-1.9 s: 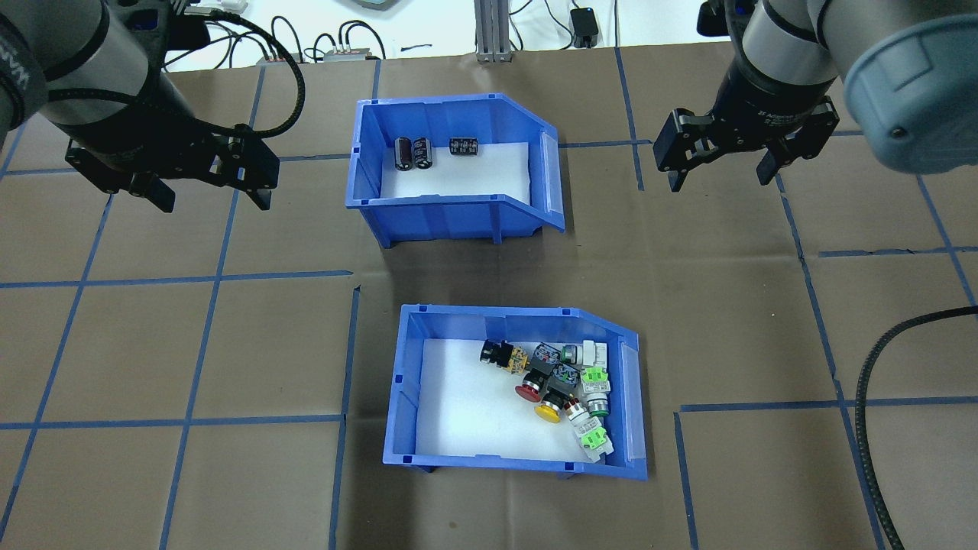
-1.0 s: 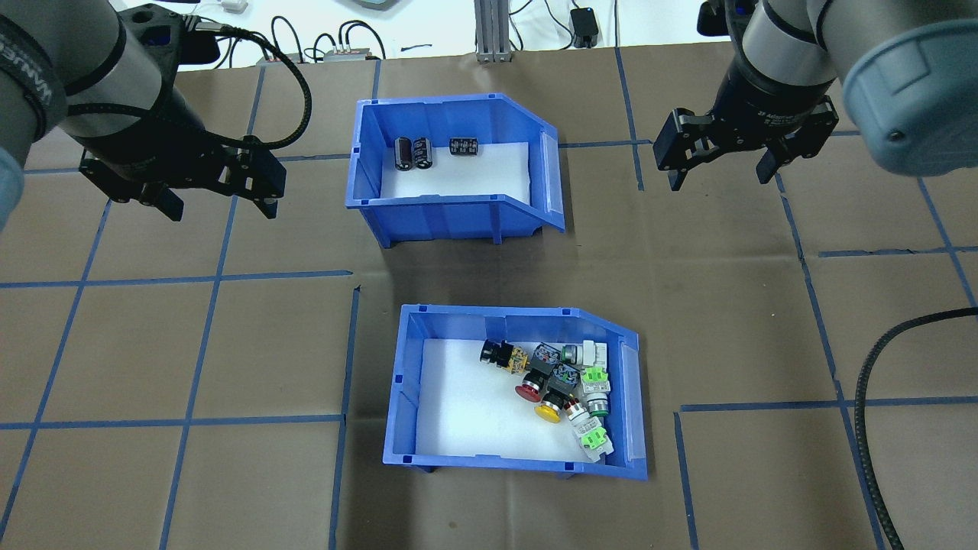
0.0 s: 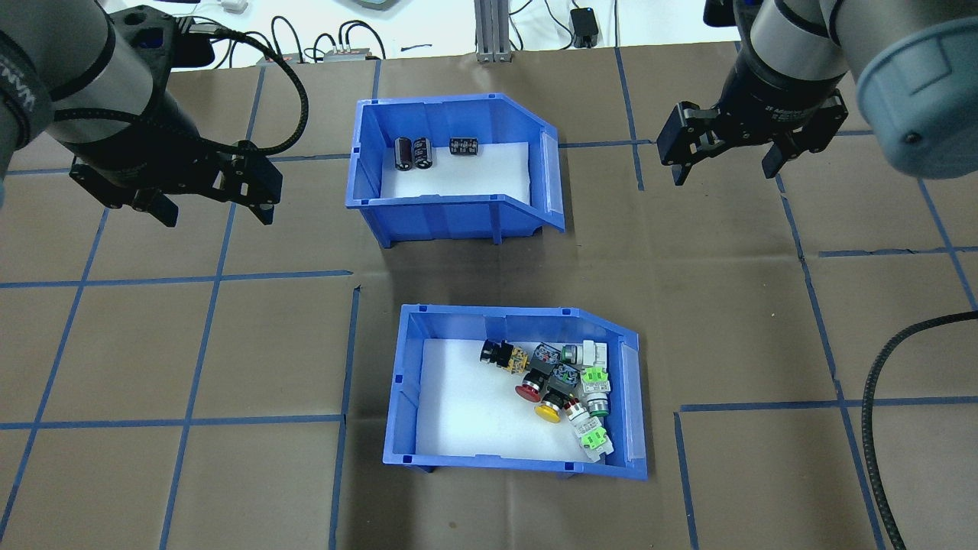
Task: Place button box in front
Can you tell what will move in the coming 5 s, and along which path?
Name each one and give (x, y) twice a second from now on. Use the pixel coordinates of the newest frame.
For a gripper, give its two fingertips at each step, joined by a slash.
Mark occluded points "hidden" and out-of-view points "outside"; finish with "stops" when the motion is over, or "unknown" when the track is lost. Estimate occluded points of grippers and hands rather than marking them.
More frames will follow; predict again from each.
robot's left gripper: (177, 217)/(266, 215) (176, 228)/(266, 226) (182, 248)/(272, 245) (211, 274)/(299, 265) (282, 312)/(366, 287) (320, 361)/(390, 307) (382, 414)/(412, 337) (438, 470)/(447, 391) (465, 512)/(464, 434) (485, 515)/(482, 439) (496, 514)/(491, 444)
robot's right gripper: (677, 178)/(761, 171) (677, 177)/(760, 169) (678, 170)/(750, 143) (633, 153)/(685, 114) (537, 177)/(571, 130) (466, 193)/(487, 141) (433, 190)/(445, 139) (410, 228)/(416, 178) (410, 244)/(413, 196) (419, 245)/(420, 211) (432, 224)/(432, 219)

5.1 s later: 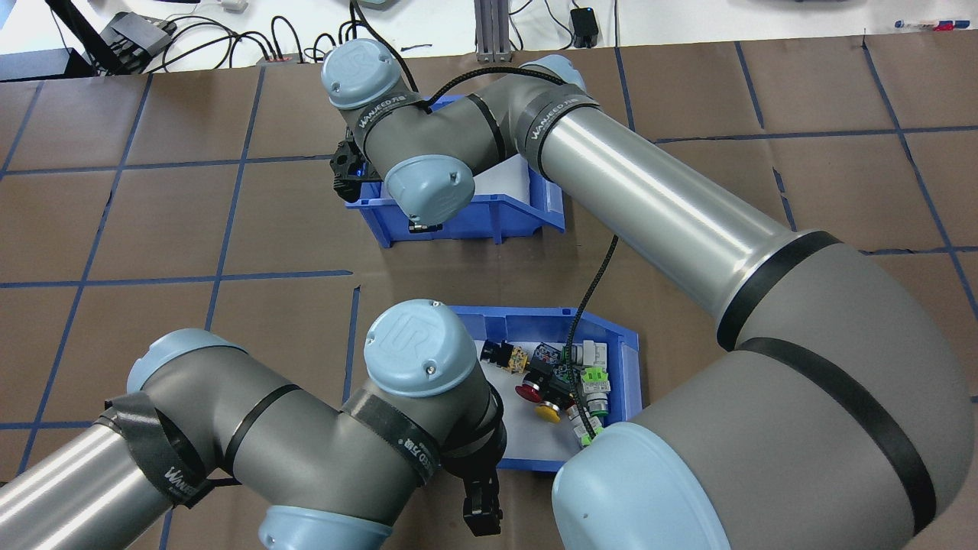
blue bin with coloured push buttons: (513, 391) (513, 391) (514, 392) (521, 380) (511, 358) (486, 299) (500, 187) (517, 109) (518, 113) (510, 116) (497, 148)
blue bin with black capacitors: (455, 168) (464, 156) (515, 117) (599, 81) (717, 82) (785, 121) (785, 158) (787, 169) (806, 184) (798, 239) (752, 281)
robot's left gripper: (495, 515)/(491, 448) (493, 508)/(491, 462) (496, 475)/(496, 473) (503, 452)/(503, 452) (487, 415)/(487, 415) (475, 322)/(475, 322) (490, 208)/(490, 208) (512, 121)/(512, 120) (518, 126)/(518, 123) (509, 134)/(509, 119) (508, 140)/(505, 105)
robot's right gripper: (433, 221)/(433, 220) (438, 205)/(438, 205) (492, 162)/(492, 162) (577, 126)/(577, 126) (707, 123)/(707, 123) (786, 174)/(786, 174) (798, 219)/(798, 219) (799, 226)/(799, 226) (824, 242)/(824, 242) (813, 307)/(813, 307) (754, 348)/(754, 348)

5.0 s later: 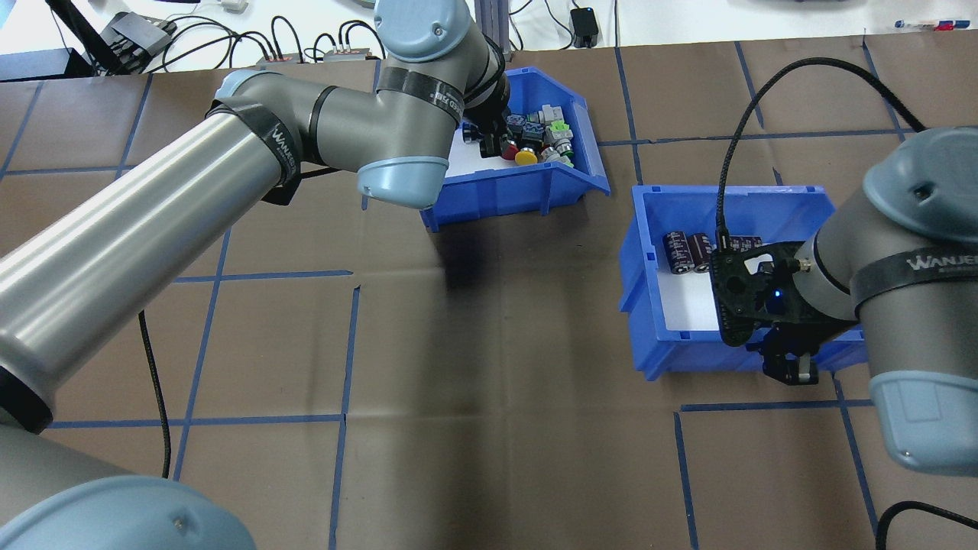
blue bin with black capacitors: (752, 281) (734, 291) (716, 300) (670, 310) (603, 321) (574, 321) (564, 326) (559, 332) (558, 333) (559, 329) (567, 310)
robot's left gripper: (508, 140)/(505, 105) (496, 135)/(494, 89) (414, 158)/(439, 96) (291, 200)/(358, 161) (202, 258)/(290, 243) (163, 303)/(258, 295) (173, 295)/(264, 293) (189, 262)/(277, 261) (193, 266)/(281, 265) (187, 279)/(276, 278) (177, 283)/(267, 282)
robot's right gripper: (754, 348)/(754, 348) (731, 358)/(731, 358) (707, 369)/(707, 369) (653, 378)/(653, 378) (580, 389)/(580, 389) (553, 390)/(553, 390) (544, 399)/(544, 399) (538, 436)/(537, 369) (528, 438)/(530, 369) (545, 397)/(553, 328) (585, 325)/(604, 258)

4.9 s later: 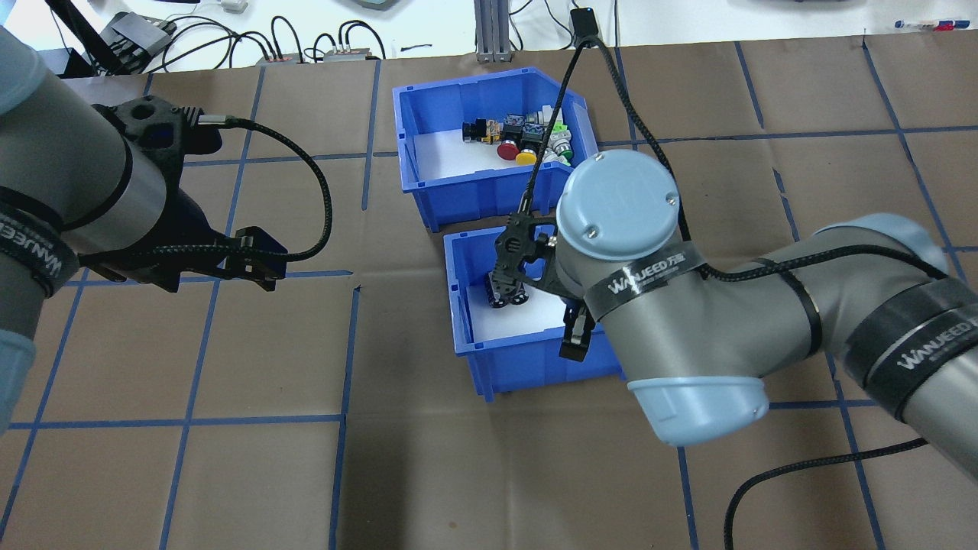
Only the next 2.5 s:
robot's right gripper: (571, 342)/(587, 275) (618, 320)/(641, 253) (711, 275)/(754, 214) (777, 225)/(859, 200) (759, 163)/(845, 157) (691, 131)/(771, 121)

